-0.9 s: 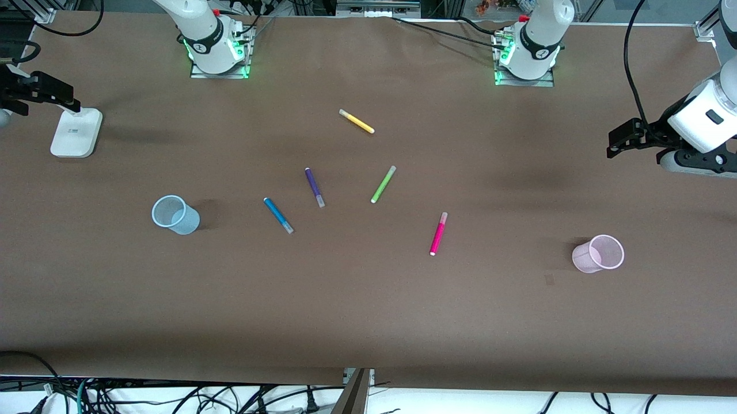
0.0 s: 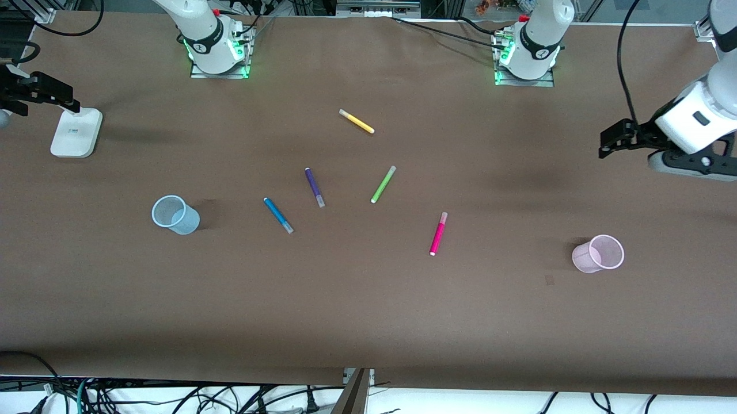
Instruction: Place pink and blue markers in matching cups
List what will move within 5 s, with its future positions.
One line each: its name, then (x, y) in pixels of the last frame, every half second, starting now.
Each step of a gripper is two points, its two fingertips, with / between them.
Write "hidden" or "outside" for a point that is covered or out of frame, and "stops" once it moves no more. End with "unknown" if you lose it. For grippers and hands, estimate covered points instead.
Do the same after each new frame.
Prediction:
blue marker: (278, 215) (278, 215) (278, 215) (278, 215) (278, 215) hidden hidden hidden hidden (193, 220) (174, 210)
pink marker: (439, 233) (439, 233) (439, 233) (439, 233) (439, 233) (443, 233) (479, 231) (563, 225) hidden hidden hidden
robot's left gripper: (601, 154)/(646, 161) (529, 191)/(568, 202) (463, 217)/(494, 230) (436, 218)/(465, 229) (429, 213)/(457, 222) (439, 218)/(447, 220) (470, 209)/(475, 210) (566, 188)/(572, 191) (648, 201)/(654, 206) (660, 230)/(665, 235) (638, 240)/(643, 246)
robot's right gripper: (27, 111)/(76, 108) (62, 142)/(106, 137) (135, 184)/(174, 175) (203, 218)/(237, 205) (248, 226)/(277, 211) (267, 231)/(294, 215) (272, 233)/(297, 220) (282, 229)/(288, 226) (256, 231)/(261, 228) (200, 226)/(205, 221) (177, 219)/(180, 213)

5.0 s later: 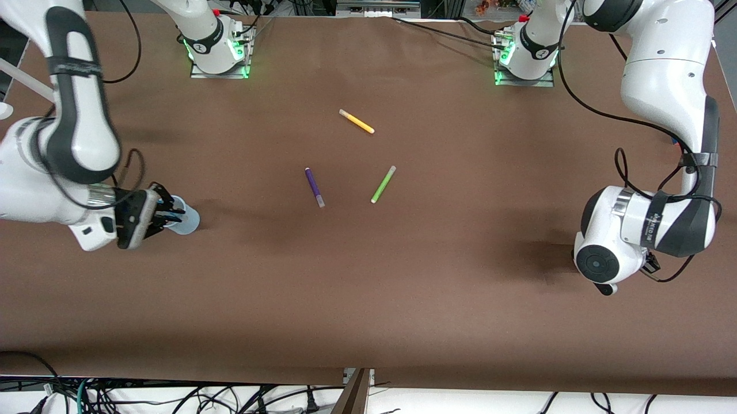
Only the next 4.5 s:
robot's left gripper: (640, 240)/(645, 246) (641, 238)/(646, 243) (637, 228)/(650, 243) (595, 219)/(631, 242) (561, 193)/(606, 203) (577, 172)/(623, 179) (575, 161)/(619, 165) (596, 163)/(639, 166) stops
robot's right gripper: (180, 220)/(182, 214) (180, 215)/(181, 209) (181, 210)/(181, 203) (183, 209)/(182, 203) (172, 225)/(174, 196) (141, 220)/(148, 187) (99, 195)/(120, 170) (84, 159)/(123, 149) (78, 121)/(121, 118) (45, 107)/(93, 107)

